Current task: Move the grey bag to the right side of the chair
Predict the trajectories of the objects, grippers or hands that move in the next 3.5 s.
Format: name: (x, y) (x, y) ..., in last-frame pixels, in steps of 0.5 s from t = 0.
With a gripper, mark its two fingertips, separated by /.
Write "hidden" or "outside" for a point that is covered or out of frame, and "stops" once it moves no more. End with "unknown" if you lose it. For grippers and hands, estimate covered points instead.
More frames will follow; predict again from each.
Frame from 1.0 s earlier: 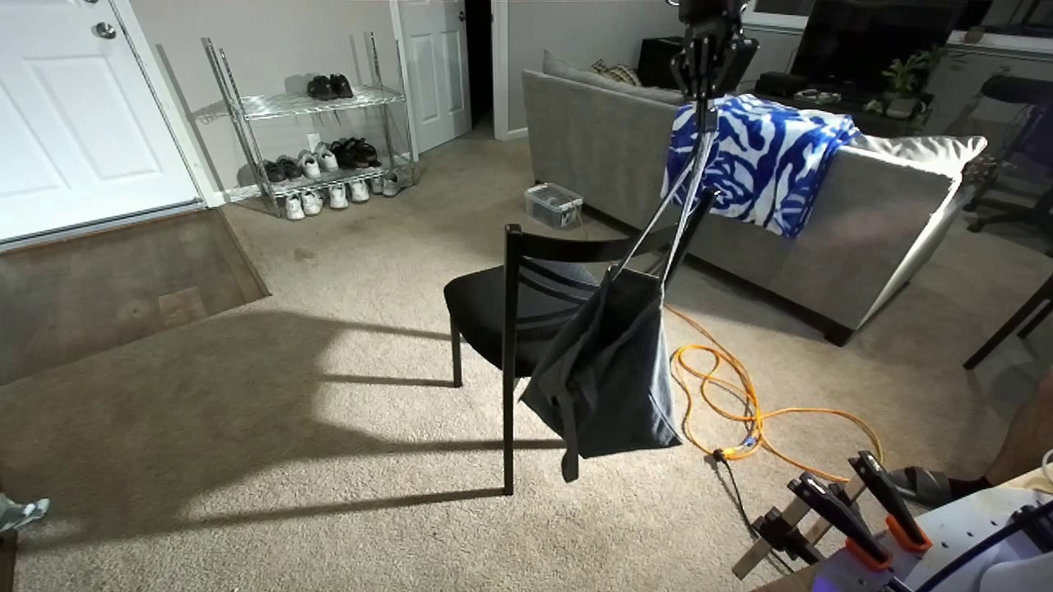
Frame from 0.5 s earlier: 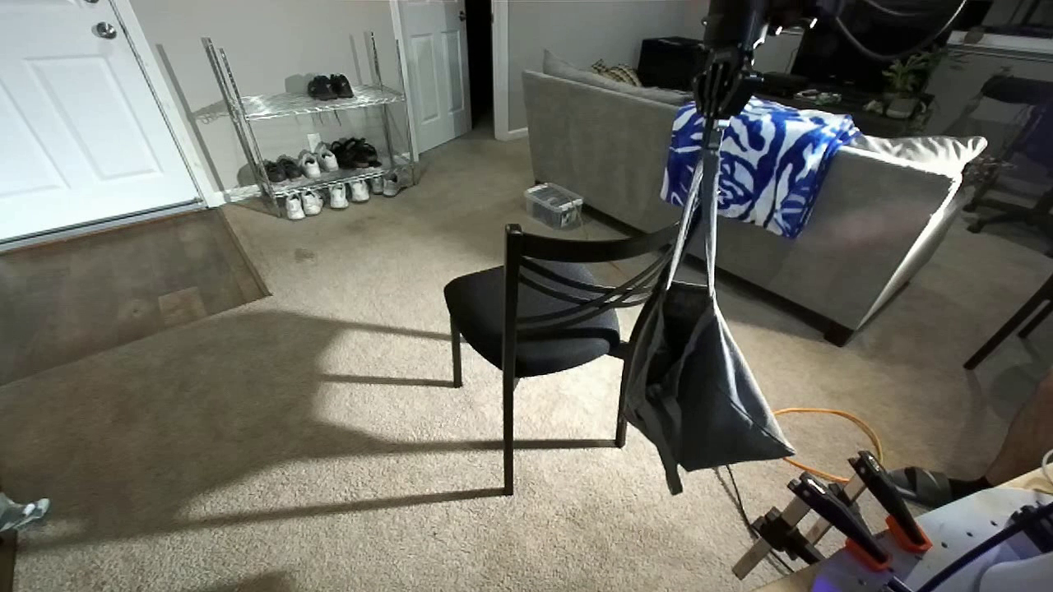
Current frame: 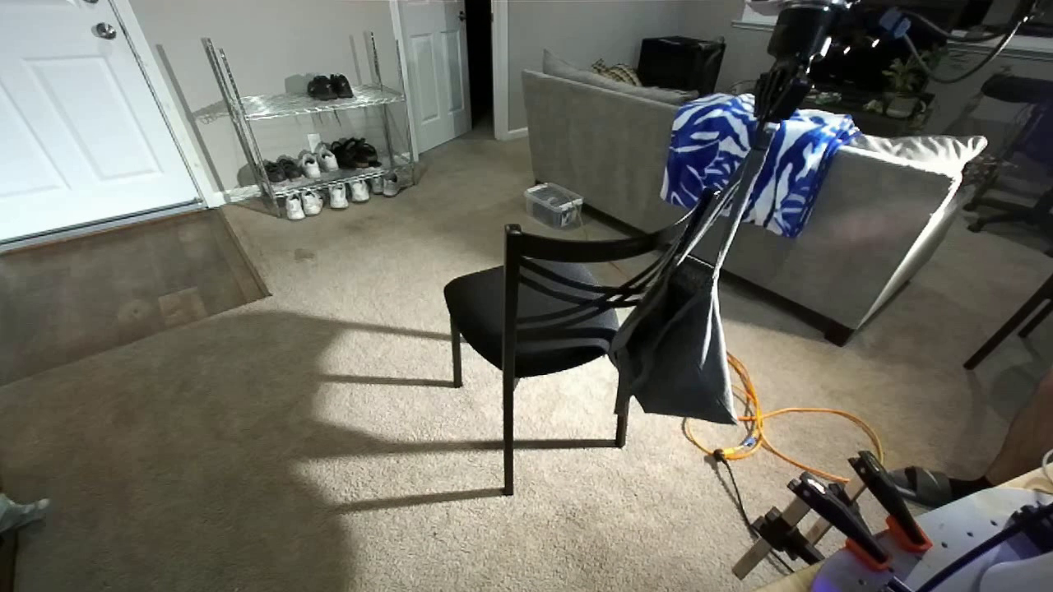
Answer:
grey tote bag: (681, 335) (732, 361) (726, 329) (713, 325) (716, 312) (699, 299) (689, 306) (680, 315)
gripper: (758, 150)/(759, 150) (786, 152)/(786, 152) (790, 149)/(791, 149) (780, 127)/(781, 128) (776, 107)/(776, 107) (725, 110)/(726, 111) (665, 125)/(665, 125) (648, 137)/(649, 137)

